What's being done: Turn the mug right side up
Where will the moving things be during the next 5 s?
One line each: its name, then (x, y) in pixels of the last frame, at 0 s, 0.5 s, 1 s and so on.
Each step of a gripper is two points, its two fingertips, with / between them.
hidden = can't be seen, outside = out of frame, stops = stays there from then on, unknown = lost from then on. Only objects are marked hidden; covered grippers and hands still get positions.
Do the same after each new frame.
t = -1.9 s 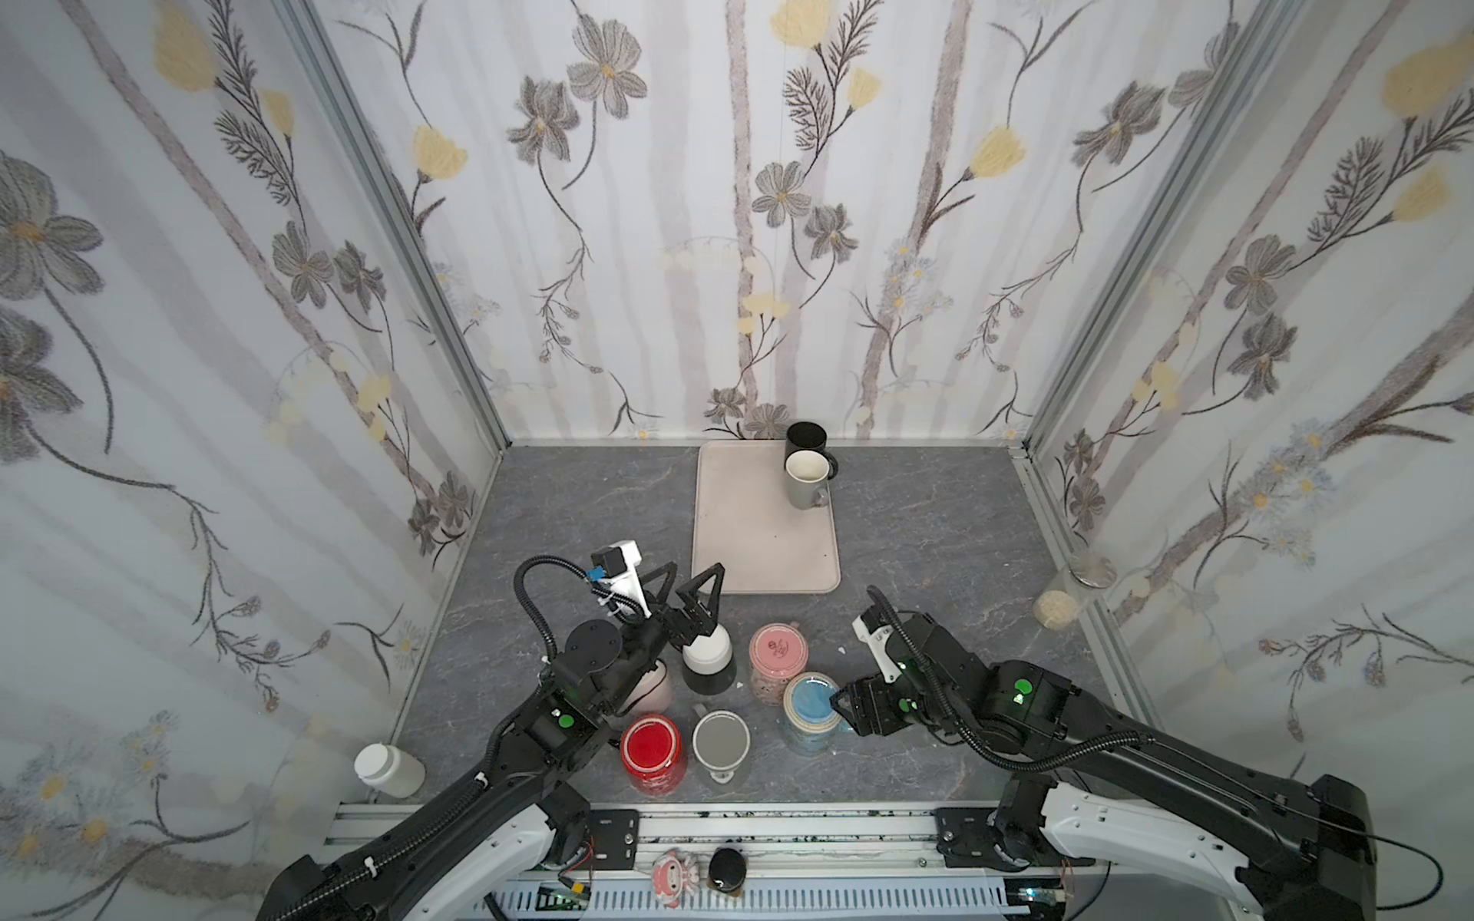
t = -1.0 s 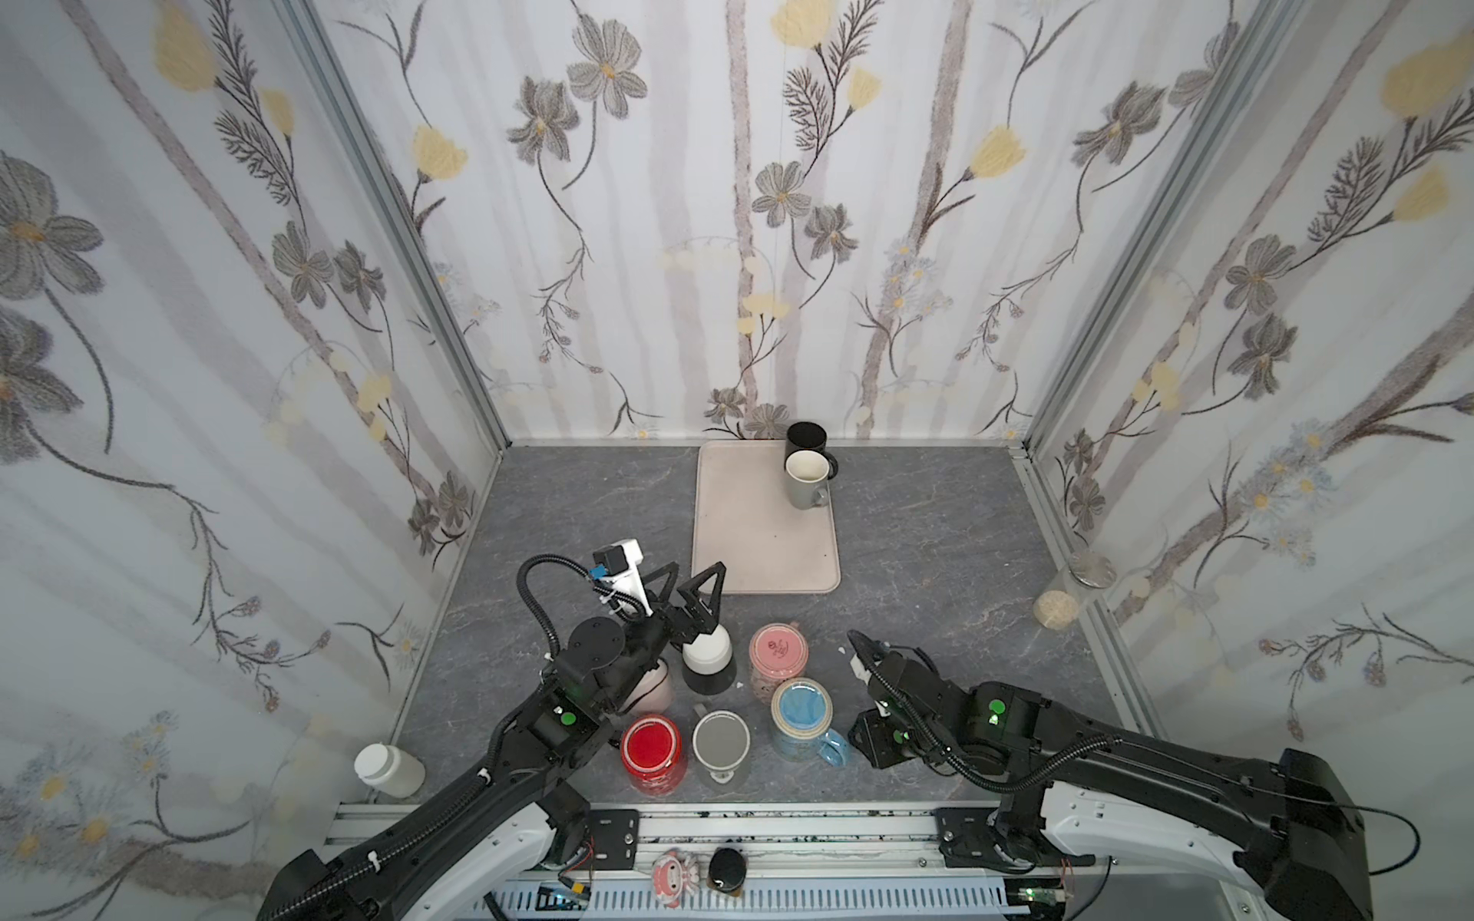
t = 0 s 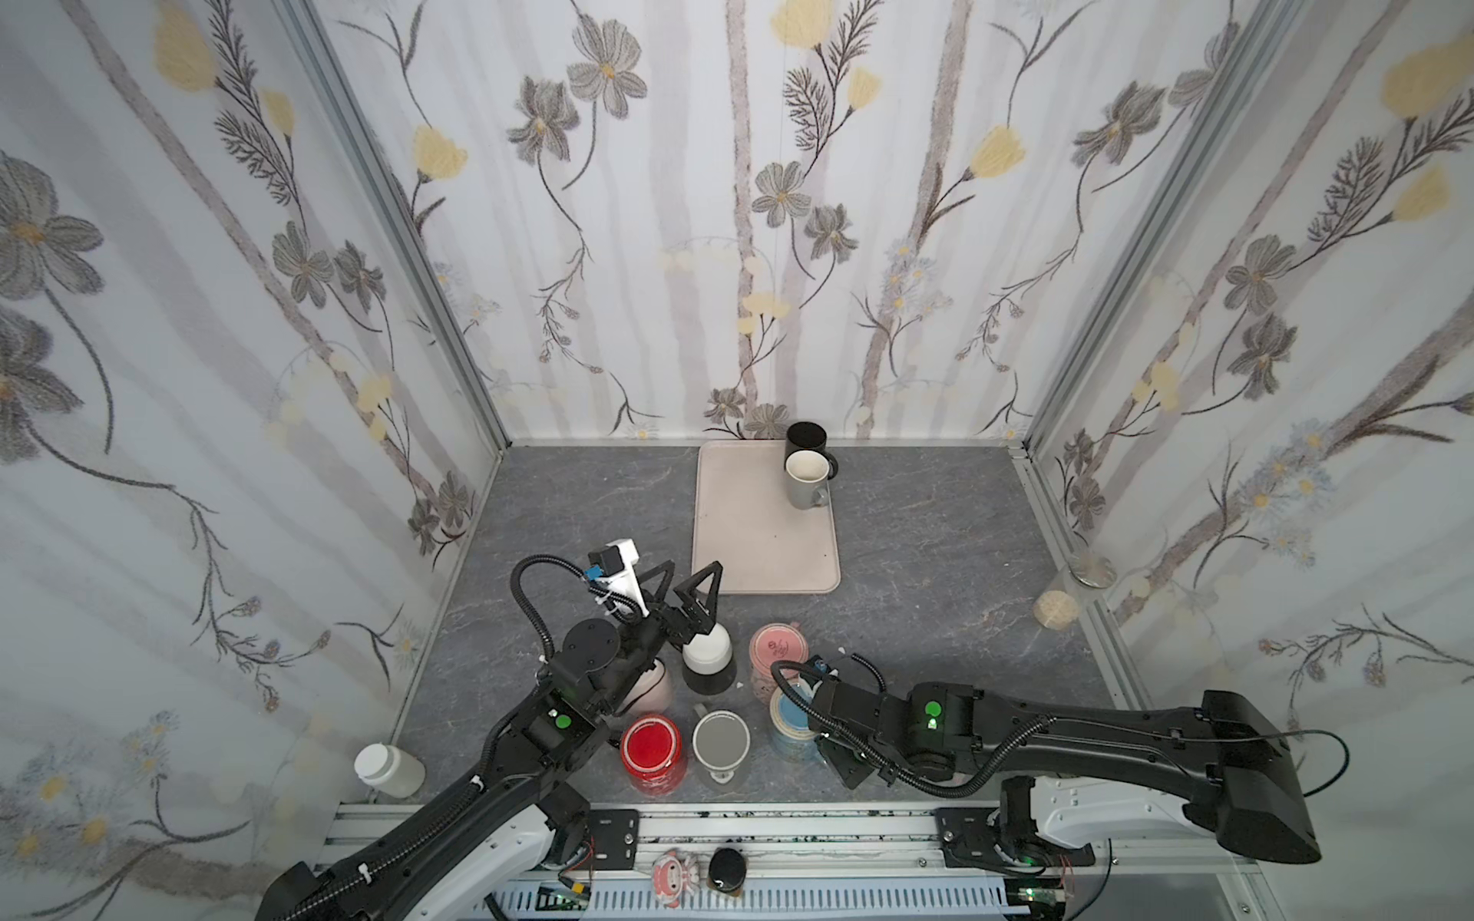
blue butterfly mug: (799, 718) (801, 716) (828, 698) (847, 569) (804, 472) (781, 470) (776, 488) (768, 468) (759, 448) (733, 439) (727, 436)
robot's left gripper: (673, 564)/(718, 565) (674, 564)/(719, 565) (683, 563)/(728, 565) (710, 547)/(750, 554) (747, 540)/(770, 561) (759, 529)/(767, 549) (755, 520)/(763, 535) (768, 503)/(771, 506) (744, 469)/(752, 469) (725, 455)/(732, 455) (723, 450)/(730, 451)
robot's right gripper: (822, 750)/(844, 731) (824, 746)/(833, 737) (854, 742)/(862, 737) (858, 603)/(866, 600) (804, 511)/(811, 508) (783, 517)/(786, 512) (783, 537)/(784, 533) (791, 525)/(794, 519) (833, 546)/(854, 539) (874, 552)/(899, 550) (891, 572)/(916, 573)

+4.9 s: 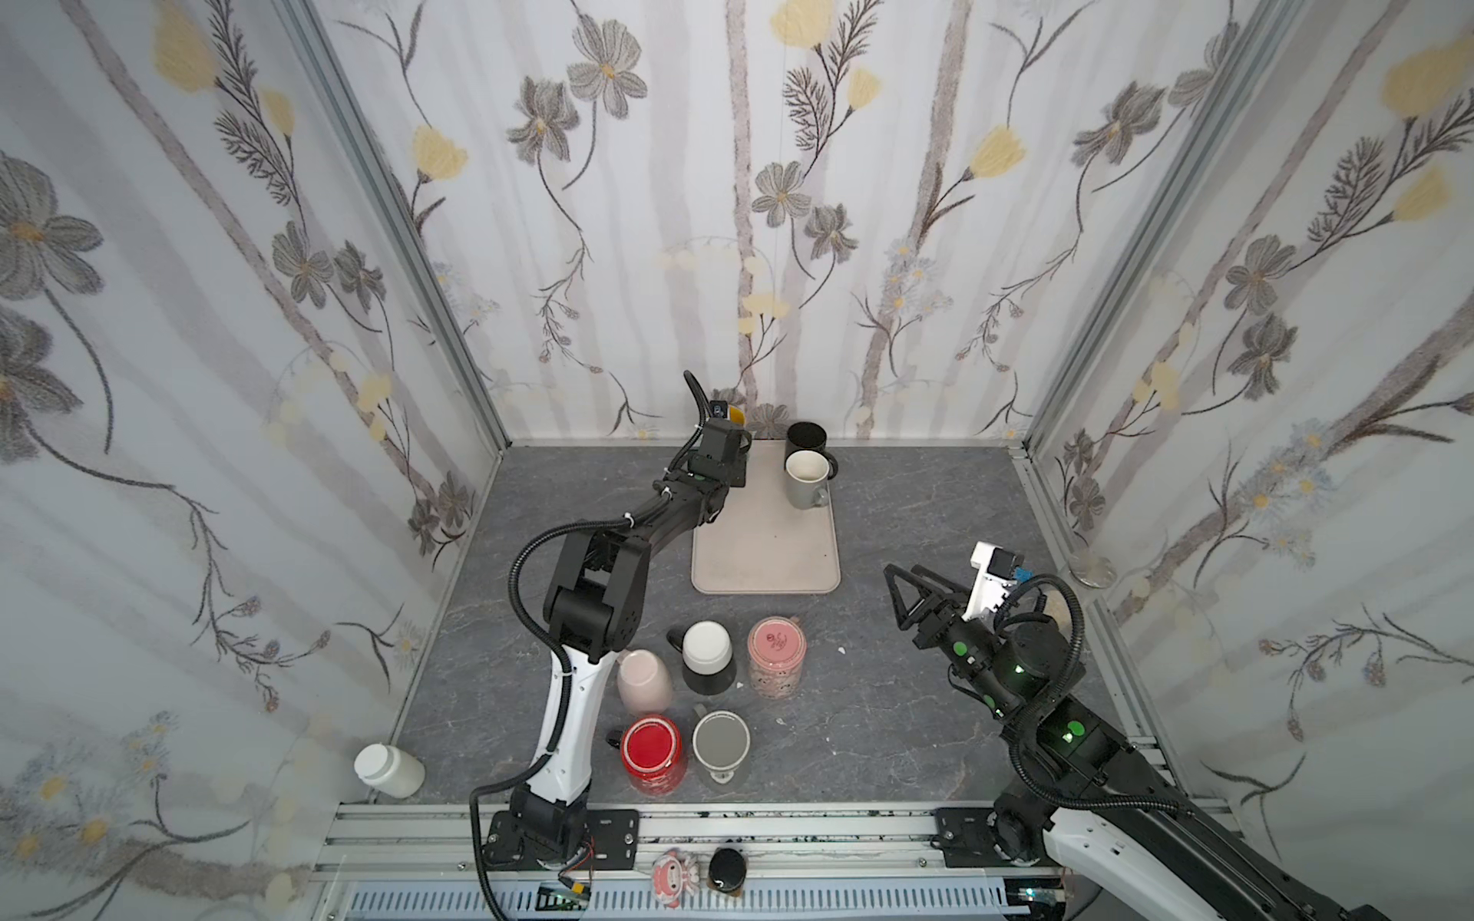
pink patterned mug: (776, 656) (776, 656) (776, 656) (776, 656) (776, 656) (775, 659) (775, 675) (771, 696) (767, 705) (765, 705) (770, 692)
robot's left gripper: (721, 452)/(728, 452) (717, 452)/(724, 453) (698, 454)/(722, 455) (689, 424)/(731, 415) (720, 487)/(771, 484) (692, 538)/(740, 537) (691, 546)/(739, 545) stops
robot's right gripper: (888, 568)/(913, 569) (905, 578)/(930, 581) (900, 579)/(928, 583) (859, 592)/(891, 591) (807, 563)/(821, 560) (774, 592)/(783, 588) (791, 641)/(799, 637) (808, 703)/(817, 697) (800, 732)/(827, 704) (789, 742)/(809, 713) (789, 725)/(795, 716)

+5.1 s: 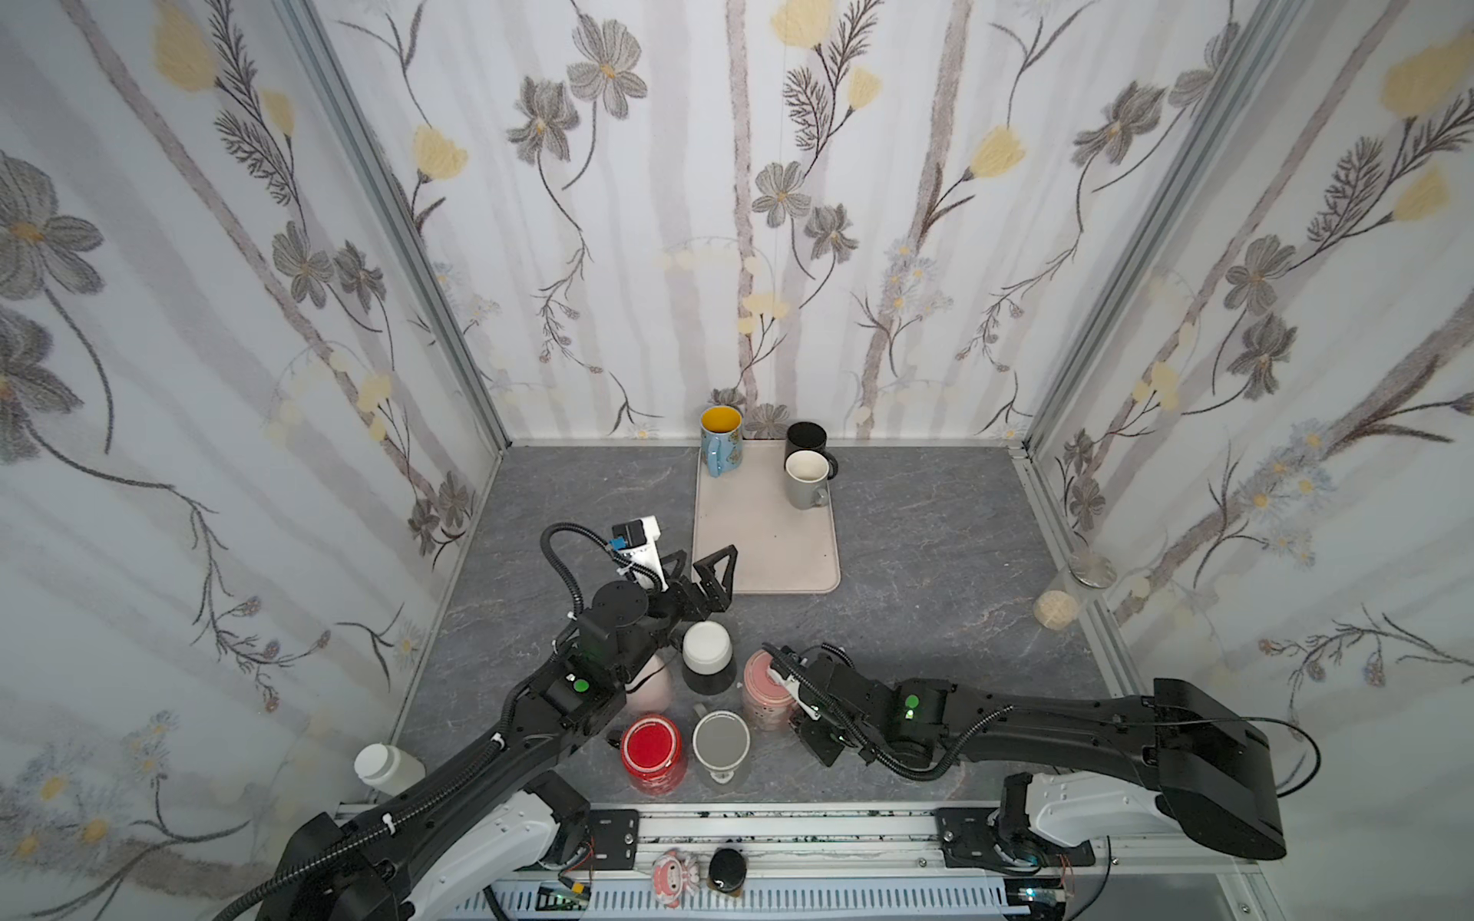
pink patterned mug: (771, 688) (818, 599) (819, 551) (797, 524) (775, 498) (760, 479) (732, 474) (722, 470) stops
robot's left gripper: (685, 554)/(733, 549) (694, 552)/(740, 551) (726, 542)/(758, 552) (752, 534)/(764, 551) (759, 540)/(761, 545) (743, 515)/(748, 516) (721, 501)/(729, 501) (716, 494)/(724, 494) (711, 489)/(718, 489) (700, 487)/(726, 486) (696, 467)/(734, 459)
robot's right gripper: (796, 717)/(800, 712) (830, 642)/(836, 639) (822, 545)/(827, 541) (791, 542)/(793, 537) (776, 546)/(778, 542) (791, 557)/(804, 537) (836, 559)/(859, 549) (867, 562)/(891, 556) (880, 563)/(905, 558) (879, 565)/(906, 560) (841, 584)/(870, 576)

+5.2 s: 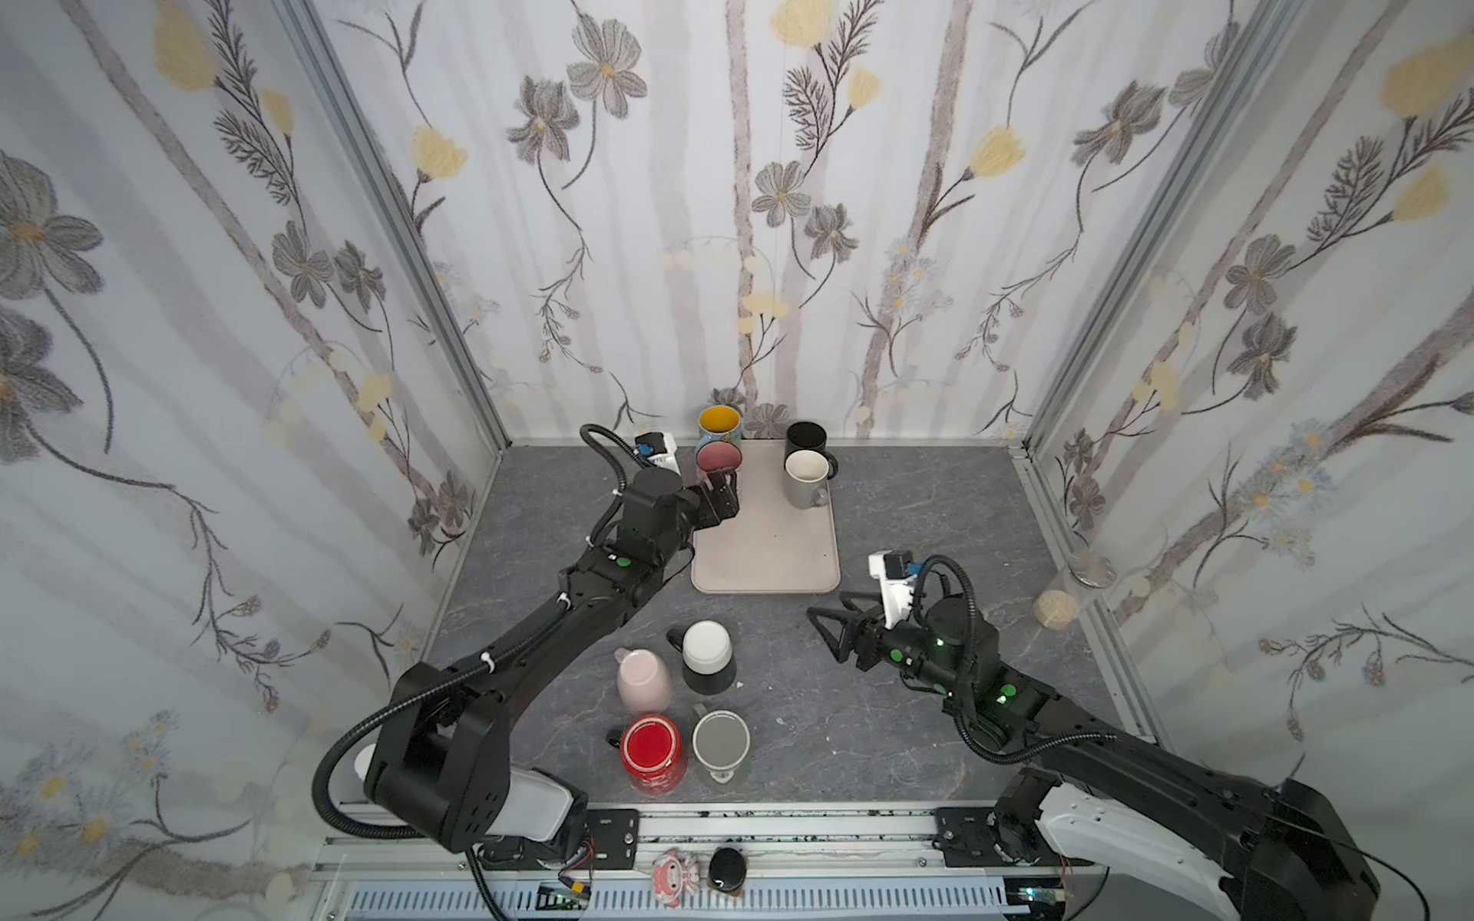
black mug with white base: (707, 659) (707, 659) (719, 651) (743, 636) (751, 631) (762, 636) (786, 648) (792, 649) (802, 628) (811, 610) (814, 610)
robot's left gripper: (686, 486)/(734, 473) (646, 529)/(694, 512) (629, 546)/(677, 528) (642, 551)/(690, 536) (692, 601)/(736, 600) (713, 618)/(753, 619) (762, 634)/(795, 638) (720, 628)/(768, 632) (732, 636)/(772, 645) (755, 628)/(789, 641) (777, 625)/(799, 635)
robot's right gripper: (807, 613)/(837, 598) (695, 649)/(739, 609) (686, 658)/(732, 618) (754, 639)/(805, 614) (787, 625)/(839, 607) (802, 621)/(854, 605) (811, 621)/(862, 607) (777, 665)/(821, 637) (815, 626)/(862, 616) (826, 619)/(872, 610) (841, 618)/(888, 611)

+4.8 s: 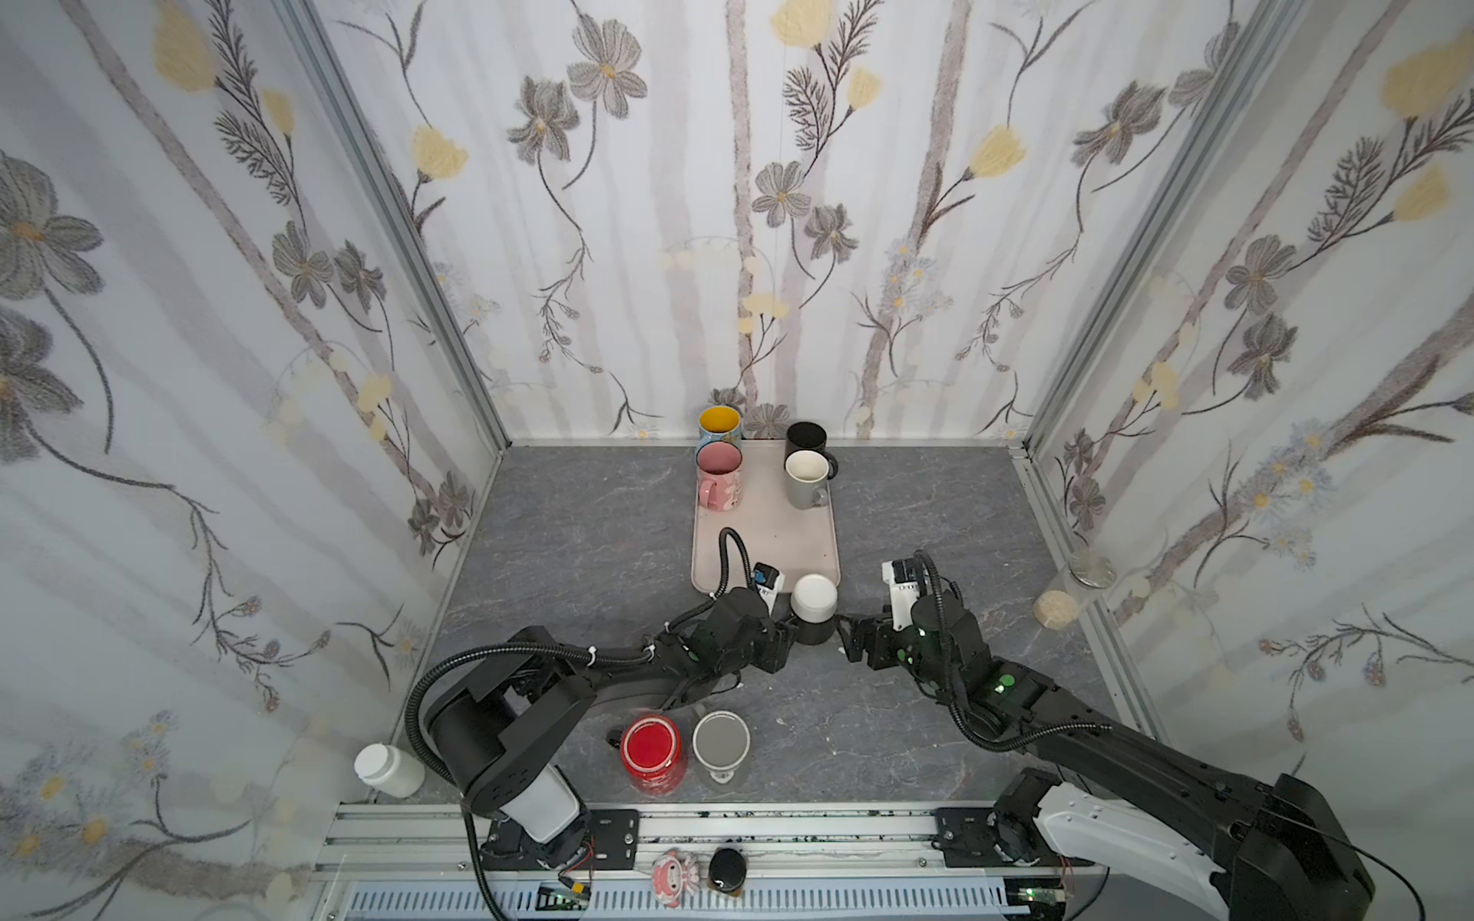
black mug with white base: (811, 610) (817, 610) (820, 610) (820, 609) (820, 608) (809, 572) (796, 537) (774, 510) (759, 500) stops
robot's left gripper: (770, 621)/(797, 633) (796, 633)/(815, 643) (789, 629)/(810, 638) (791, 624)/(812, 635) (797, 626)/(806, 631) (795, 624)/(800, 627) (784, 567)/(790, 569) (767, 543)/(771, 545) (760, 537)/(763, 539) (760, 536)/(764, 539) (737, 526)/(764, 543)
robot's right gripper: (835, 617)/(882, 609) (846, 621)/(893, 615) (854, 620)/(902, 615) (858, 620)/(907, 616) (859, 621)/(907, 618) (857, 623)/(901, 616) (837, 608)/(862, 597) (805, 577)/(811, 558) (786, 557)/(784, 542) (775, 543)/(774, 539) (784, 544)/(785, 542)

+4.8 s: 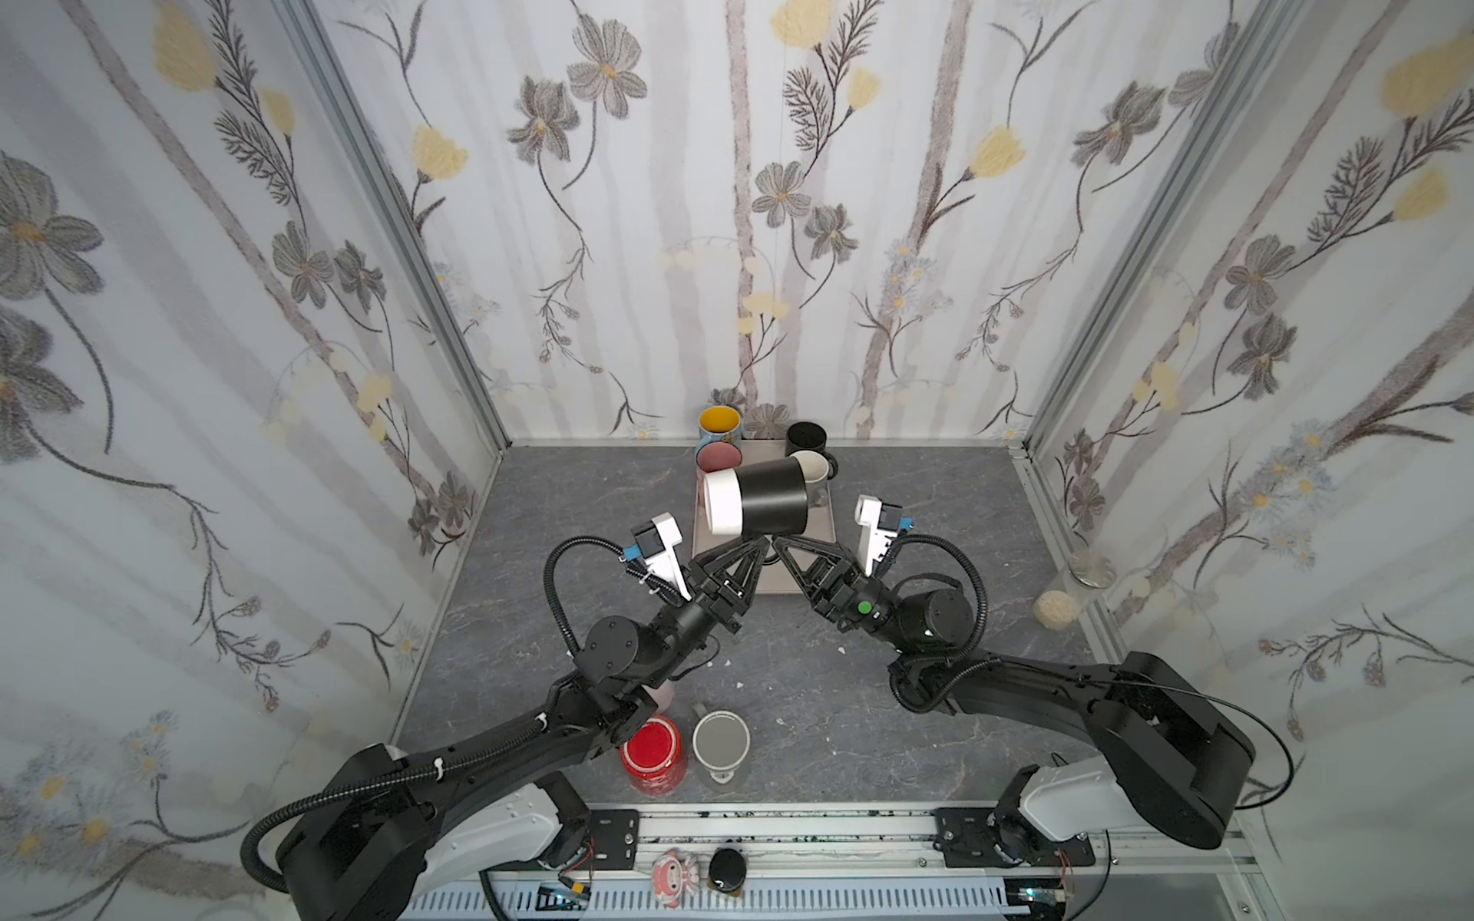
black mug with white base: (755, 500) (785, 498) (803, 522) (810, 516) stops
plain gray mug: (721, 744) (721, 744) (721, 744) (721, 744) (721, 744) (721, 744) (721, 744) (729, 732) (739, 718) (768, 662) (776, 647)
robot's left gripper: (756, 533)/(764, 538) (712, 536)/(746, 548) (677, 555)/(719, 559) (663, 564)/(705, 567) (663, 565)/(706, 569) (664, 569)/(709, 573) (651, 572)/(697, 574) (640, 574)/(689, 573) (639, 576)/(688, 576) (651, 580)/(702, 581) (697, 593)/(746, 596)
robot's right gripper: (775, 541)/(775, 539) (821, 530)/(824, 530) (816, 540)/(821, 538) (825, 529)/(829, 527) (827, 536)/(851, 526) (830, 542)/(863, 530) (750, 642)/(791, 599) (700, 755)/(727, 686) (725, 739)/(757, 675) (779, 674)/(827, 635) (807, 651)/(860, 627)

